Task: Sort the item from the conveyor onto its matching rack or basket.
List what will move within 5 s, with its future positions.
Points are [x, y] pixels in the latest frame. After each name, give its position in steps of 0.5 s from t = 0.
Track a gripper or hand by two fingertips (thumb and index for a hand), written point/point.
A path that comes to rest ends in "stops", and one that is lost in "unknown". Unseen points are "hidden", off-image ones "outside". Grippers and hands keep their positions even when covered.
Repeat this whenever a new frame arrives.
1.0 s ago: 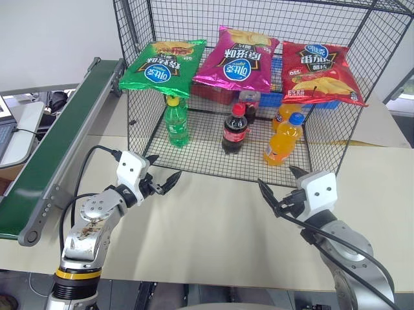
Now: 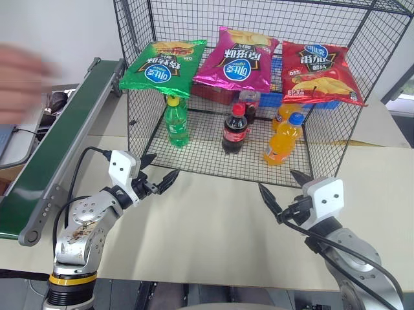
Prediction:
orange soda bottle with blue cap: [283, 140] [283, 140] [87, 3] [92, 41] [87, 53] [76, 68] [62, 87] [43, 111] [25, 137] [33, 139] [115, 140]
left gripper: [156, 154]/[179, 170] [159, 155]/[182, 171] [159, 158]/[182, 172] [109, 149]/[141, 155] [44, 129]/[81, 127] [13, 129]/[50, 127] [14, 132]/[51, 130] [9, 136]/[45, 131] [6, 128]/[36, 123] [20, 122]/[48, 119] [119, 124]/[138, 134]
right gripper: [259, 183]/[290, 170] [261, 183]/[292, 169] [261, 181]/[293, 167] [236, 169]/[263, 143] [222, 154]/[239, 118] [215, 154]/[228, 114] [214, 153]/[228, 113] [213, 151]/[226, 109] [211, 151]/[225, 109] [218, 159]/[231, 123] [225, 180]/[239, 147]
human hand: [42, 65]/[55, 72] [299, 113]/[310, 117] outside [87, 36]/[96, 25] outside outside outside outside outside outside outside

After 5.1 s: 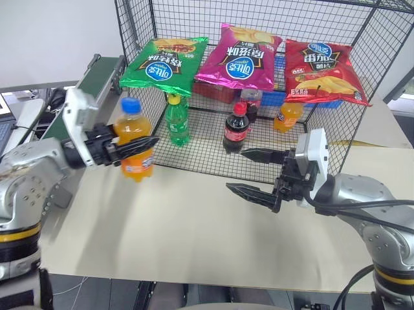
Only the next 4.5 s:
orange soda bottle with blue cap: [135, 141] [204, 139] [216, 142] [216, 145] [232, 153] [276, 148] [290, 134] [287, 129] [288, 132] [285, 130]
left gripper: [142, 125]/[159, 138] [215, 126]/[229, 141] [228, 129]/[243, 145] [226, 130]/[240, 152] [209, 133]/[220, 162] [202, 139]/[212, 169] [212, 139]/[224, 171] [213, 137]/[226, 168] [211, 138]/[224, 169] [196, 136]/[211, 163]
right gripper: [226, 185]/[241, 152] [218, 184]/[234, 156] [205, 178]/[220, 155] [199, 172]/[216, 156] [215, 176]/[234, 160] [259, 162]/[281, 152] [274, 143]/[297, 139] [269, 136]/[293, 133] [270, 140]/[298, 138] [272, 160]/[301, 152]

